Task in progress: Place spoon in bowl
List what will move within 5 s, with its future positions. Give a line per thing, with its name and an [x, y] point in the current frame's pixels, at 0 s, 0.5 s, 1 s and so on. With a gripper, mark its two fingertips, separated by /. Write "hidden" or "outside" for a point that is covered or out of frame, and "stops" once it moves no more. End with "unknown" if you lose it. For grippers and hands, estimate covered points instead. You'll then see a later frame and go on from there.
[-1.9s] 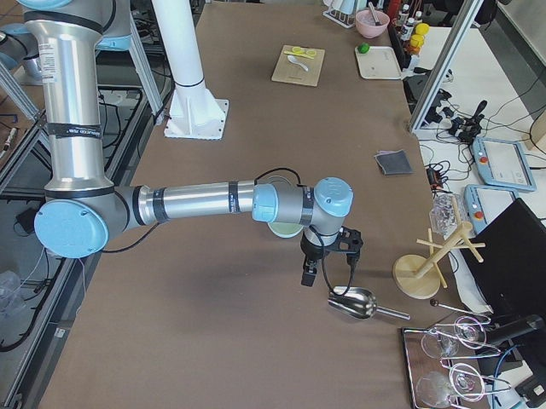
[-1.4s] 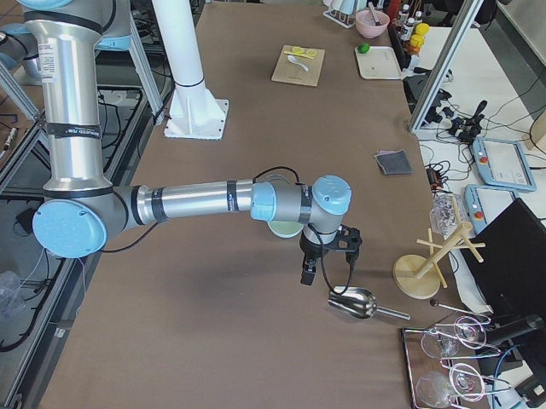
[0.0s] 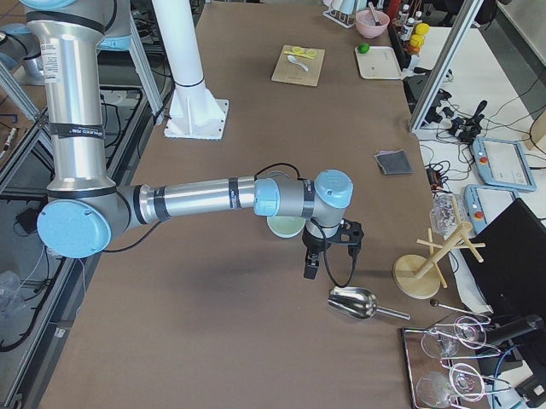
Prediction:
light green bowl: [285, 220] [285, 220] [285, 220] [285, 220] [285, 219] [286, 215] [289, 204] [299, 174] [303, 151] [302, 132] [302, 113]
robot's right gripper: [311, 248]/[307, 275] [309, 238]/[307, 264] [306, 213]/[303, 235] [295, 215]/[293, 236] [287, 223]/[284, 243] [285, 228]/[284, 238] [285, 219]/[285, 221] [297, 188]/[297, 189] [304, 151]/[304, 152] [305, 132]/[305, 133] [302, 122]/[302, 123]

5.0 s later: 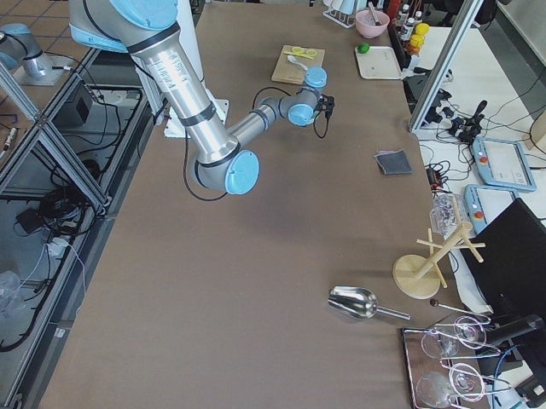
robot's left gripper: outside/[313, 3] outside/[313, 3] outside/[314, 3] [315, 7]/[318, 14] [308, 26]/[310, 33] [303, 39]/[301, 47] [305, 44]/[299, 52] [309, 46]/[300, 54] [306, 53]/[297, 60] [304, 58]/[295, 64] [304, 59]/[296, 65]
robot's right gripper: [302, 122]/[302, 123] [297, 123]/[297, 124] [299, 121]/[297, 127] [308, 117]/[304, 134] [314, 128]/[309, 145] [316, 136]/[309, 153] [315, 138]/[308, 156] stops

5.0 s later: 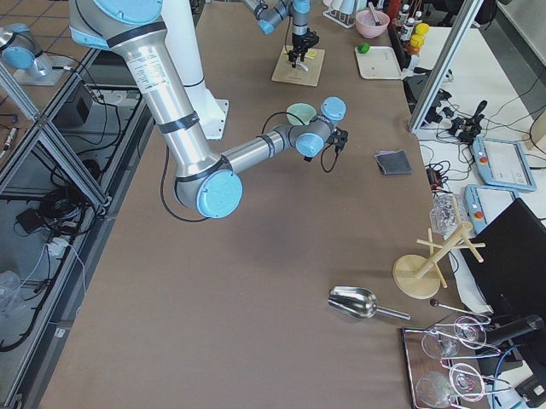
white spoon: [297, 62] [296, 63] [295, 64] [296, 67] [299, 74] [295, 83] [297, 92] [299, 100] [301, 104] stops
robot's left gripper: [304, 59]/[296, 65] [302, 62]/[297, 65] [300, 65]/[299, 65] [301, 67]/[300, 67] [305, 76]/[305, 76] [301, 85]/[301, 85] [304, 94]/[304, 94] [304, 103]/[304, 104] [308, 105]/[308, 105] stops

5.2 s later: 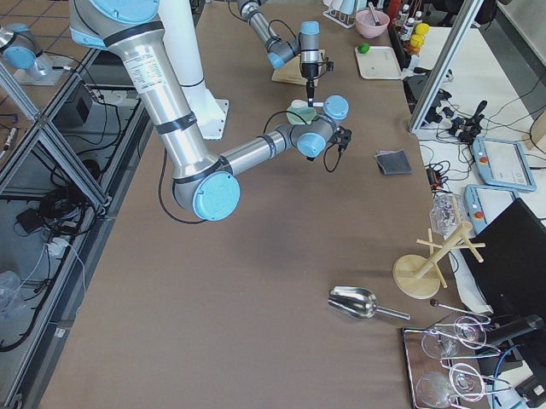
robot's left gripper: [312, 105]/[312, 105] [313, 105]/[313, 106] [314, 99]/[316, 101] [326, 63]/[332, 64] [343, 13]/[348, 16] outside outside stops
robot's right gripper: [316, 139]/[309, 157] [316, 139]/[309, 157] [317, 139]/[310, 157] [318, 141]/[311, 160] [331, 167]/[325, 187] [323, 187]/[324, 206] [301, 218]/[301, 239] [290, 230]/[286, 254] [295, 230]/[291, 254] [293, 239]/[288, 263] [295, 242]/[289, 266]

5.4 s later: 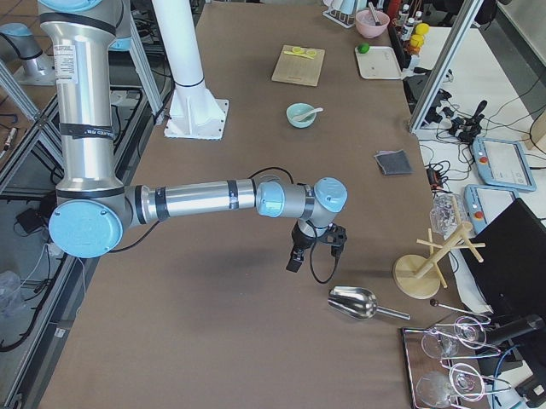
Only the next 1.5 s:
robot's right gripper: [295, 244]/[290, 268] [291, 248]/[290, 273] [285, 258]/[284, 286] [285, 260]/[282, 288]

